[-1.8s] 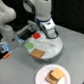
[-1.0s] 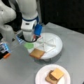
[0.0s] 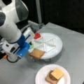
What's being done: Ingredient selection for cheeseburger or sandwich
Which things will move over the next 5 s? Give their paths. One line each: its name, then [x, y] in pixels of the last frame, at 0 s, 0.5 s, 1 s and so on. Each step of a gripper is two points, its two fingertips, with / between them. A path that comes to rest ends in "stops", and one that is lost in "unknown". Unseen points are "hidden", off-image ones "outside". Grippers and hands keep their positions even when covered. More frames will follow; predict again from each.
gripper: [23, 54]/[31, 45] [26, 60]/[33, 50] [28, 61]/[34, 51] [31, 62]/[36, 51] [32, 60]/[36, 50] [32, 60]/[36, 49] [33, 61]/[36, 50] [34, 61]/[37, 50] [34, 60]/[37, 50] [35, 58]/[36, 52] [36, 55]/[36, 53]

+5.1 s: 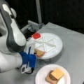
brown bread slice: [38, 53] [37, 55] [36, 57] [38, 62] [48, 63] [53, 65] [54, 68] [54, 70] [54, 73] [54, 73] [54, 74]
gripper: [36, 55]/[36, 53] [35, 56]/[35, 54] [33, 59]/[34, 57] [35, 64]/[35, 62] [46, 64]/[46, 62] [52, 67]/[52, 65] [52, 68]/[52, 67] [52, 72]/[52, 70] [51, 75]/[51, 73] stops

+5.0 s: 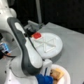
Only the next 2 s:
brown bread slice: [54, 74] [55, 73] [56, 72] stops
gripper: [51, 75]/[52, 73] [53, 78]/[55, 70] [52, 80]/[55, 67] [49, 77]/[53, 64] [50, 58]/[58, 46]

